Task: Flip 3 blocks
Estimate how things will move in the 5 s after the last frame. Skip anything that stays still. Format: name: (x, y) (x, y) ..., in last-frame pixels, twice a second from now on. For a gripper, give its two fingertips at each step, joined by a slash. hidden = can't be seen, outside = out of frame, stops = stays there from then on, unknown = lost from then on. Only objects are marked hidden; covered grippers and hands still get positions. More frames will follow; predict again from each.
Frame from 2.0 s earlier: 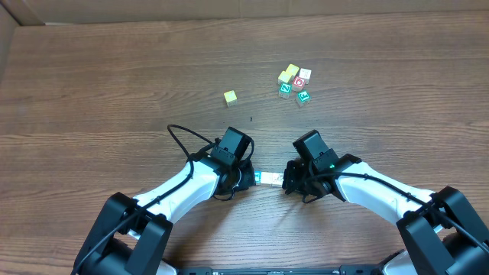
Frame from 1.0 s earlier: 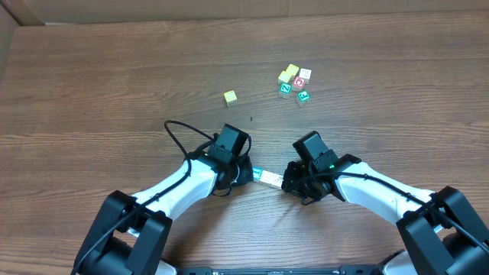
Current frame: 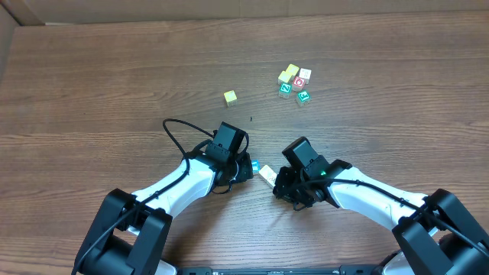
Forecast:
blue letter block: (254, 167) (254, 167) (255, 166) (258, 163) (259, 163) (261, 161) (263, 160) (265, 158) stops
robot's left gripper: (244, 172)/(244, 172) (242, 167)/(242, 167) (244, 167)/(244, 167) (250, 161)/(250, 161) (249, 163)/(249, 163) (252, 164)/(252, 164) (254, 165)/(254, 165) (255, 162)/(255, 162) (258, 162)/(258, 162) (258, 164)/(258, 164) (241, 164)/(241, 164)

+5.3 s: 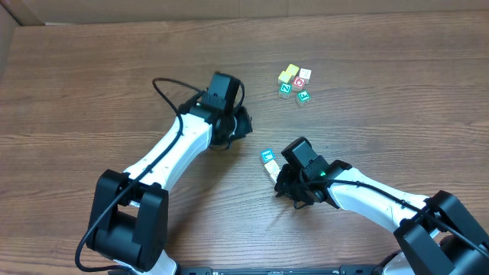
robot's left gripper: (242, 131)/(242, 131) (254, 131)/(254, 131) (266, 143)/(266, 143) (263, 147)/(263, 147) (264, 149)/(264, 149) (264, 147)/(264, 147) (263, 146)/(263, 146) (221, 142)/(221, 142) (207, 150)/(207, 150) (178, 138)/(188, 135) (159, 142)/(199, 130)
robot's right gripper: (282, 189)/(283, 189) (282, 189)/(282, 189) (283, 189)/(283, 189) (283, 188)/(283, 188) (283, 188)/(283, 188) (282, 189)/(282, 189) (280, 192)/(280, 192) (298, 169)/(298, 169) (303, 165)/(303, 165) (296, 162)/(296, 162) (288, 170)/(288, 170)

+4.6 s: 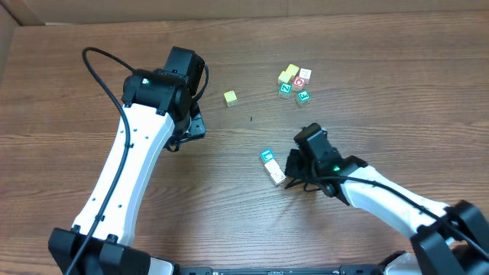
robot's left gripper: (168, 140)/(191, 133) (159, 142)/(199, 130) stops
robot's right gripper: (292, 163)/(292, 163) (286, 171)/(286, 171) (285, 176)/(285, 176) (285, 177)/(285, 177) (285, 178)/(285, 178) (286, 162)/(286, 162) (283, 163)/(283, 163) (281, 169)/(281, 169) (282, 163)/(282, 163) (294, 177)/(294, 177) (283, 179)/(283, 179)

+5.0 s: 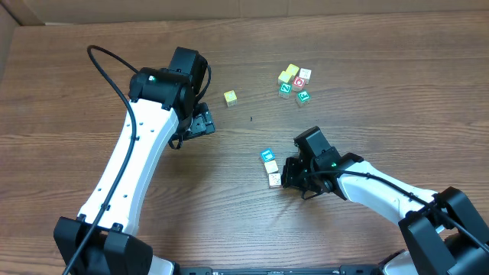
robot's right gripper: (283, 179)/(283, 179) (286, 177)/(286, 177) (286, 117)/(286, 117) (259, 134)/(259, 134) (264, 139)/(264, 139) (253, 124)/(253, 124) (262, 139)/(262, 139) (267, 146)/(267, 146) (269, 148)/(269, 148) (270, 150)/(270, 150) (276, 136)/(276, 136)

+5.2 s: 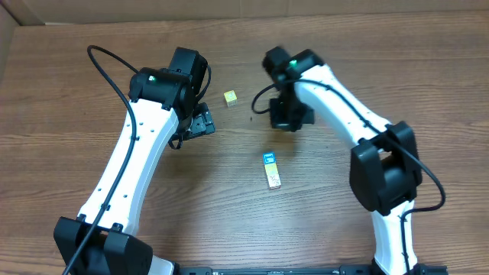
robot's right gripper: (290, 130)/(290, 130) (326, 128)/(338, 130) (319, 126)/(356, 129) (311, 101)/(346, 105) (306, 84)/(340, 89) (309, 73)/(344, 78) (336, 34)/(381, 41) (388, 40)/(442, 46) (483, 137)/outside outside (469, 187)/outside

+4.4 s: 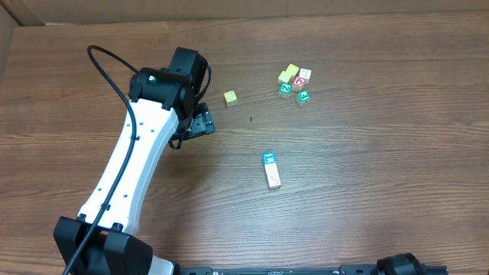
robot's left gripper: (159, 142)/(198, 130) (159, 142)/(198, 130) (159, 142)/(198, 130) (159, 142)/(198, 130) (159, 142)/(198, 130) (158, 142)/(198, 130) (159, 142)/(198, 130) (159, 142)/(198, 130) (159, 142)/(198, 130) (129, 151)/(174, 130) (72, 218)/(119, 195)
robot's right gripper: outside (478, 198)/outside (443, 165)/outside (395, 149)/(437, 143) (358, 156)/(400, 151) stops

